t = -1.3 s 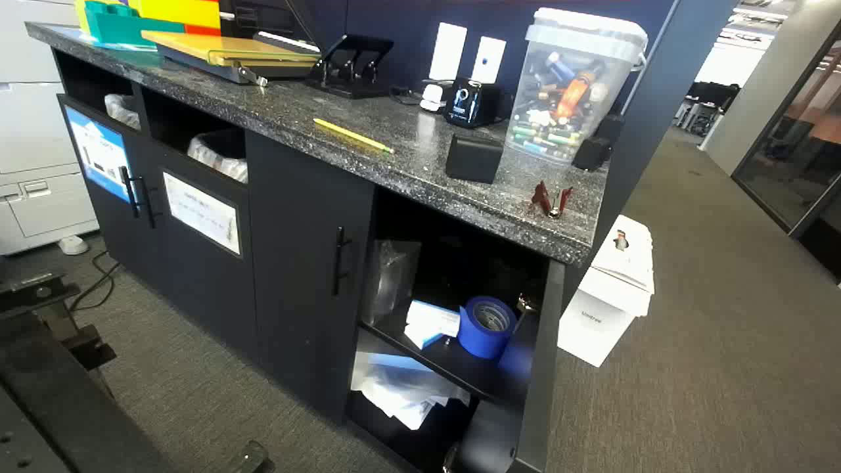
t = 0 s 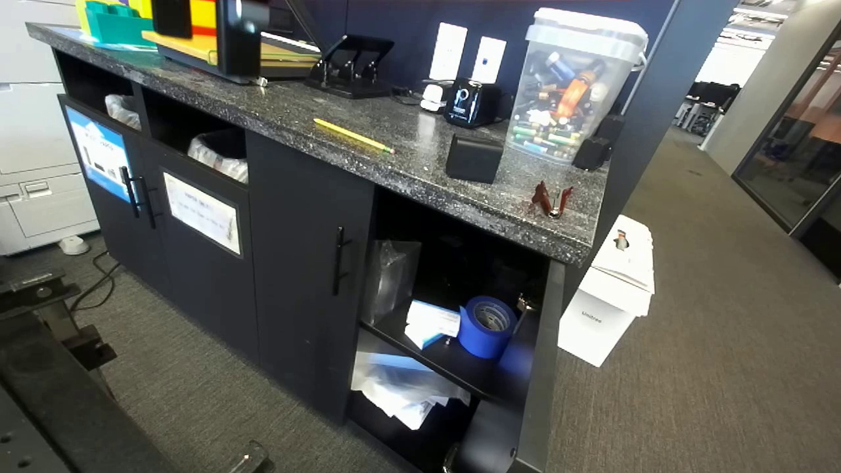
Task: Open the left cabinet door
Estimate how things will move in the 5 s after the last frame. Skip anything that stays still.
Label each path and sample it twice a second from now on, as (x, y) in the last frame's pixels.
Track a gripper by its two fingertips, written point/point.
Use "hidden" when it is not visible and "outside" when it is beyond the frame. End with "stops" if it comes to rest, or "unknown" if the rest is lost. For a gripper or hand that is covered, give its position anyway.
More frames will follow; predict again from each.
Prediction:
black cabinet door with bar handle: (305, 273) (305, 273) (305, 273) (305, 273) (305, 273) (305, 273) (305, 273) (305, 274) (304, 276) (300, 279) (284, 292)
gripper: (237, 74)/(178, 40) (274, 245)/(230, 205) (298, 284)/(265, 250) (320, 288)/(292, 261) (333, 268)/(306, 248) (346, 270)/(319, 252) (351, 263)/(336, 254) (347, 265)/(343, 262) (343, 267)/(339, 263) (338, 269)/(333, 265) (281, 284)/(277, 279)

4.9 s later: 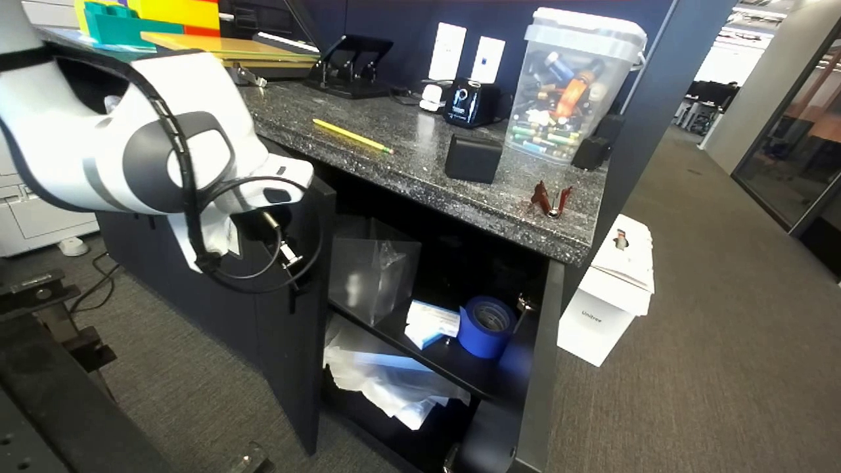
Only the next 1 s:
black cabinet door with bar handle: (289, 289) (270, 299) (272, 298)
gripper: (300, 281)/(296, 276) (258, 286)/(253, 282) (263, 287)/(256, 282)

